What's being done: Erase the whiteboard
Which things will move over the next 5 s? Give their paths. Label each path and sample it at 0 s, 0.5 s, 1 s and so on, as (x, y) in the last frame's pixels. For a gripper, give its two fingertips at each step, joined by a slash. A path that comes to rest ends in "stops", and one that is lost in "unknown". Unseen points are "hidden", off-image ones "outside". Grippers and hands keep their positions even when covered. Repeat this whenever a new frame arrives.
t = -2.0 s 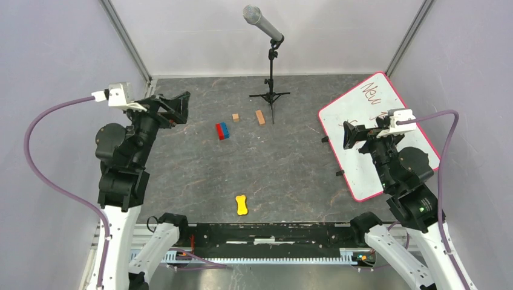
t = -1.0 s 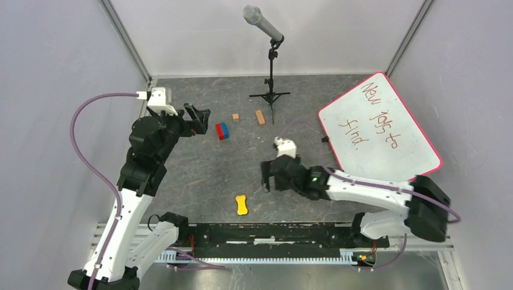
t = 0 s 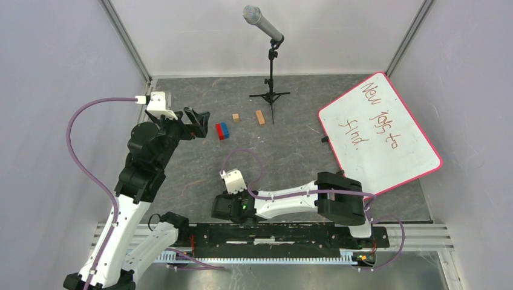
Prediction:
yellow bone-shaped eraser: hidden hidden (261, 188) (261, 190) hidden hidden hidden hidden (355, 139) (354, 139) hidden
robot's left gripper: (182, 111)/(207, 112) (183, 112)/(207, 112) (191, 113)/(214, 114) (203, 116)/(225, 119) (203, 116)/(225, 119) (206, 117)/(228, 120) (265, 122)/(279, 120) (321, 157)/(331, 160) (329, 161)/(339, 160) (334, 156)/(341, 152) (334, 156)/(339, 153)
robot's right gripper: (237, 204)/(246, 201) (240, 200)/(245, 198) (272, 173)/(272, 173) (259, 190)/(271, 174) (257, 195)/(266, 182) (261, 188)/(263, 185) (322, 138)/(324, 137) (358, 122)/(361, 122) (354, 130)/(368, 125) (350, 136)/(364, 132) (351, 138)/(361, 135)

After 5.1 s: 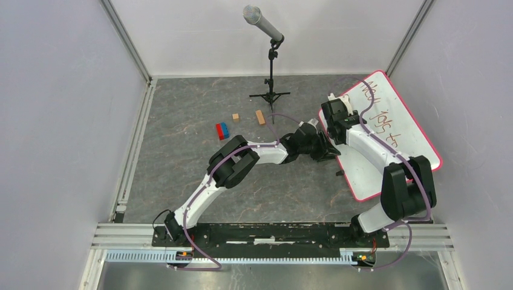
robot's right gripper: (351, 137)/(361, 135) (353, 137)/(361, 135) (365, 133)/(370, 132) (346, 142)/(351, 140) (367, 144)/(372, 144) (347, 134)/(352, 133) (350, 129)/(355, 128) (355, 122)/(362, 121) (343, 121)/(349, 120) (347, 121)/(353, 120) (354, 125)/(369, 122)

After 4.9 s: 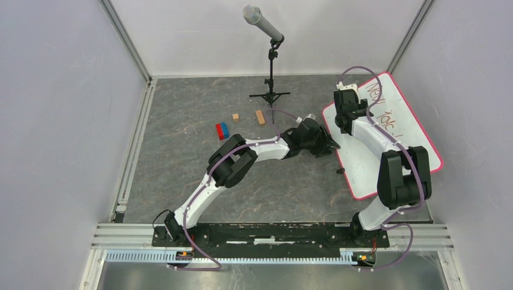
robot's left gripper: (330, 152)/(338, 147) (318, 142)/(330, 138) (314, 117)/(325, 114) (320, 131)/(331, 128) (323, 134)/(331, 131) (322, 133)/(328, 131) (324, 133)/(329, 132) stops
robot's right gripper: (354, 125)/(369, 123) (353, 121)/(365, 118) (358, 120)/(362, 119) (371, 123)/(375, 122) (395, 127)/(400, 127) (366, 127)/(370, 127) (403, 136)/(408, 137) (380, 134)/(384, 135) (404, 139)/(408, 141) (379, 131)/(383, 132) (405, 136)/(410, 137)

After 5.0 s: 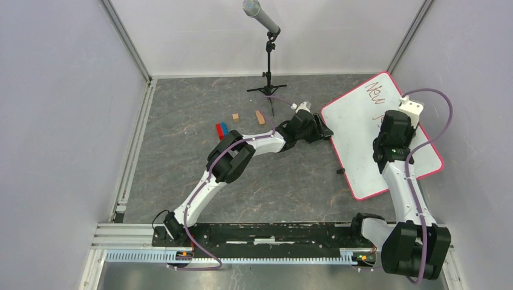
robot's right gripper: (406, 136)/(410, 137) (375, 128)/(379, 129) (407, 130)/(411, 132) (377, 119)/(381, 120) (395, 117)/(399, 118) (381, 114)/(386, 115) (383, 114)/(387, 114) (399, 108)/(403, 109) (370, 109)/(375, 109) (393, 97)/(397, 98) (382, 100)/(386, 100)

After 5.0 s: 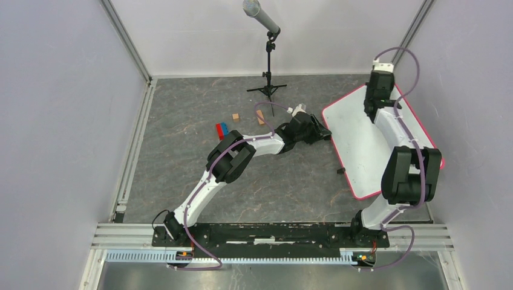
robot's right gripper: (377, 101)/(382, 101) (374, 99)/(378, 99) (391, 89)/(396, 90) (370, 96)/(374, 96) (374, 92)/(378, 92) (391, 78)/(395, 79) (362, 92)/(366, 91) (374, 85)/(378, 85) (379, 80)/(383, 80) (364, 87)/(368, 87) (382, 81)/(386, 81)

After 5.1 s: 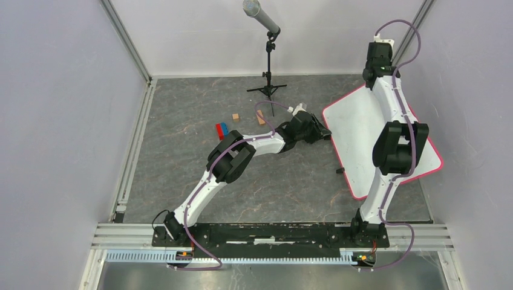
robot's right gripper: (381, 83)/(385, 83) (365, 88)/(369, 88) (365, 86)/(370, 86) (380, 85)/(384, 85) (363, 92)/(366, 91) (375, 87)/(379, 86) (373, 87)/(377, 87) (357, 95)/(360, 94) (378, 86)/(382, 85) (364, 91)/(368, 90) (379, 120)/(384, 120)

